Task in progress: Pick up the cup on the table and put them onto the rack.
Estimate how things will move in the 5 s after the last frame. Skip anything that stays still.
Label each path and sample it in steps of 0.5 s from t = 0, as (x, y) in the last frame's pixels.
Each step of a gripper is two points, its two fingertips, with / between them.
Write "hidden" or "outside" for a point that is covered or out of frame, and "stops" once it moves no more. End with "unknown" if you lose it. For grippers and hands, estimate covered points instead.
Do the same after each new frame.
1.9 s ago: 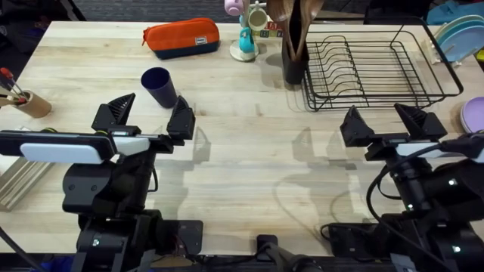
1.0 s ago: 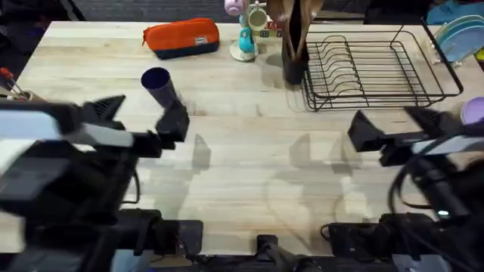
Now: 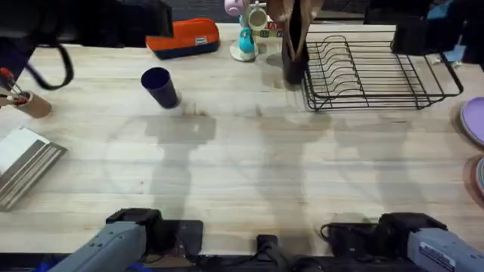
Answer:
dark blue plastic cup: (159, 87) (159, 87) (159, 87) (159, 87) (159, 87) (159, 87) (162, 86) (183, 58) (210, 22) (262, 28) (322, 43)
robot's left gripper: (101, 25)/(157, 27) (132, 55)/(176, 57) (141, 63)/(181, 64) (151, 76)/(188, 77) (158, 78)/(192, 79) (161, 82)/(193, 83) (176, 84)/(180, 84) (175, 79)/(175, 79) (213, 22)/(214, 22) (307, 10)/(307, 10) (347, 41)/(347, 41)
robot's right gripper: (400, 33)/(460, 24) (397, 35)/(456, 26) (398, 35)/(456, 26) (397, 35)/(456, 26) (397, 35)/(456, 26) (398, 35)/(456, 26) (397, 35)/(456, 26) (397, 35)/(456, 26) (400, 33)/(460, 22) (419, 50)/(482, 44) (452, 50)/outside

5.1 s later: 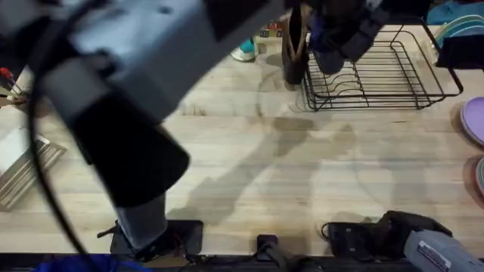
dark blue plastic cup: (334, 46) (332, 57) (330, 69) (329, 80) stops
robot's left gripper: (348, 52)/(348, 52) (351, 74)/(351, 74) (343, 80)/(343, 80) (337, 88)/(337, 88) (336, 86)/(339, 88) (341, 75)/(349, 81) (352, 51)/(368, 62) (349, 33)/(379, 64) (336, 18)/(368, 52) (287, 3)/(321, 35) outside/(265, 29)

